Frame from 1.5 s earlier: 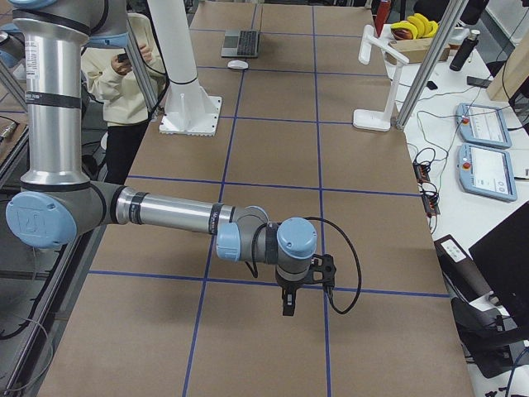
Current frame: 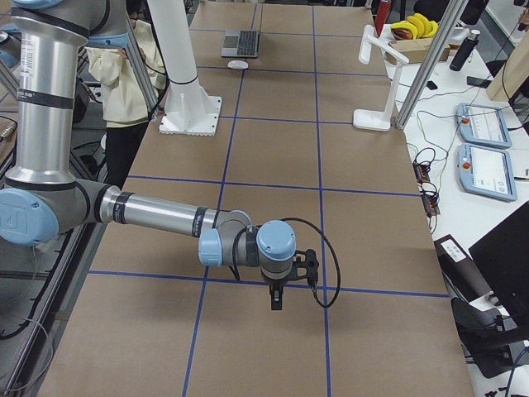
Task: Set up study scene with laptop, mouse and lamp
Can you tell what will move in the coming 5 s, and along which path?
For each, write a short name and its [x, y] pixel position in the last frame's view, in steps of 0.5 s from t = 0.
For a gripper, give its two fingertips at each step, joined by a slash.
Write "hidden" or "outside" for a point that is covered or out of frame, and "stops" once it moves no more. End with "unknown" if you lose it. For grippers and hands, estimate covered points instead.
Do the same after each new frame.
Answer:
grey laptop: [242, 43] [242, 43] [242, 43] [242, 43] [244, 42] [247, 40] [251, 39] [268, 44] [285, 49] [298, 63] [308, 80]
robot's left gripper: outside outside [259, 2]/[273, 4] [256, 10]/[270, 13] [256, 16]/[267, 19] [261, 19]/[262, 19] [262, 18]/[263, 18] [275, 17]/[276, 18] [301, 16]/[303, 16] [312, 26]/[313, 27] [330, 43]/[331, 43]
robot's right gripper: [275, 273]/[277, 303] [267, 272]/[270, 302] [265, 269]/[268, 299] [265, 268]/[268, 297] [263, 267]/[266, 297] [262, 267]/[266, 297] [261, 268]/[265, 298] [251, 272]/[253, 302] [248, 277]/[249, 307] [243, 280]/[244, 310] [239, 284]/[238, 314]

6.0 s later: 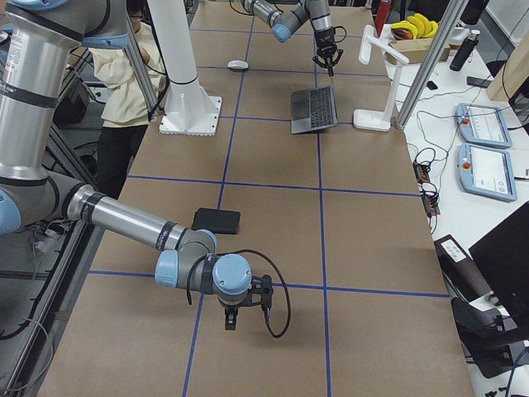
black mouse pad: [217, 221] [217, 221] [217, 221] [217, 221] [217, 221] [217, 221] [217, 221] [217, 221] [217, 221] [221, 211] [236, 196]
robot's left gripper: [331, 76]/[333, 76] [327, 76]/[333, 75] [314, 54]/[331, 51] [310, 30]/[322, 31] [315, 8]/[318, 16] [311, 1]/[309, 9] outside/[302, 2] outside outside stops
robot's right gripper: [234, 290]/[232, 320] [232, 291]/[230, 322] [234, 290]/[232, 321] [253, 278]/[245, 307] [258, 265]/[248, 292] [249, 238]/[242, 264] [235, 223]/[231, 247] [224, 217]/[222, 240] [217, 212]/[214, 234] [215, 216]/[214, 221] [233, 202]/[233, 203]

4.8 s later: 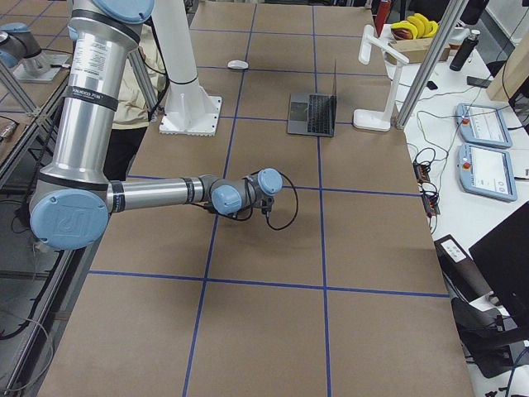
black mouse pad: [225, 204] [259, 179] [289, 156] [298, 152] [306, 147] [307, 151] [307, 155] stops
robot's left gripper: outside outside outside outside outside outside outside/[298, 1] [285, 27]/[287, 34] [267, 50]/[268, 58] [251, 56]/[249, 66] [241, 59]/[238, 70]
robot's right gripper: [222, 210]/[222, 211] [257, 182]/[257, 182] [285, 149]/[285, 150] [298, 123]/[298, 123] [305, 124]/[305, 126] [304, 132]/[304, 144] [302, 141]/[305, 154] [302, 167]/[310, 182] [303, 183]/[313, 200] [305, 189]/[315, 205] [306, 189]/[316, 206]

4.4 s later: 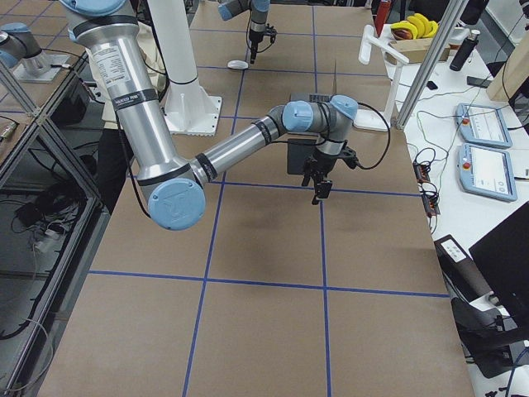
white computer mouse: [238, 65] [238, 65] [239, 65] [240, 65] [245, 64] [251, 66] [263, 80] [275, 95] [285, 106] hidden hidden
robot's left gripper: [252, 56]/[250, 65] [242, 59]/[239, 69] [235, 63]/[232, 73] [234, 66]/[232, 73] [238, 64]/[236, 71] [247, 68]/[245, 73] [261, 77]/[258, 81] [271, 94]/[269, 99] [280, 112]/[279, 119] [288, 131]/[288, 138] [294, 137]/[294, 144]
robot's right gripper: [305, 188]/[315, 205] [306, 189]/[316, 206] [307, 190]/[317, 207] [307, 190]/[317, 207] [308, 190]/[318, 207] [308, 191]/[317, 208] [302, 192]/[310, 210] [300, 197]/[307, 216] stops

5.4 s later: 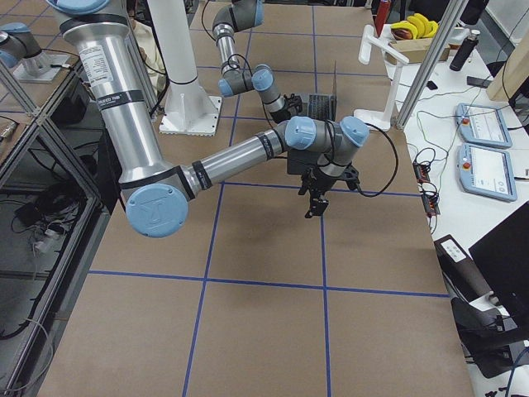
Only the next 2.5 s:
robot's left gripper: [296, 137]/[296, 145] [288, 118]/[287, 129] [283, 71]/[281, 81] [297, 43]/[295, 54] [302, 14]/[300, 25] outside/[298, 8]
robot's right gripper: [301, 196]/[307, 217] [305, 194]/[312, 216] [315, 193]/[320, 214] [318, 198]/[322, 219] [313, 218]/[316, 242] [296, 245]/[300, 273]

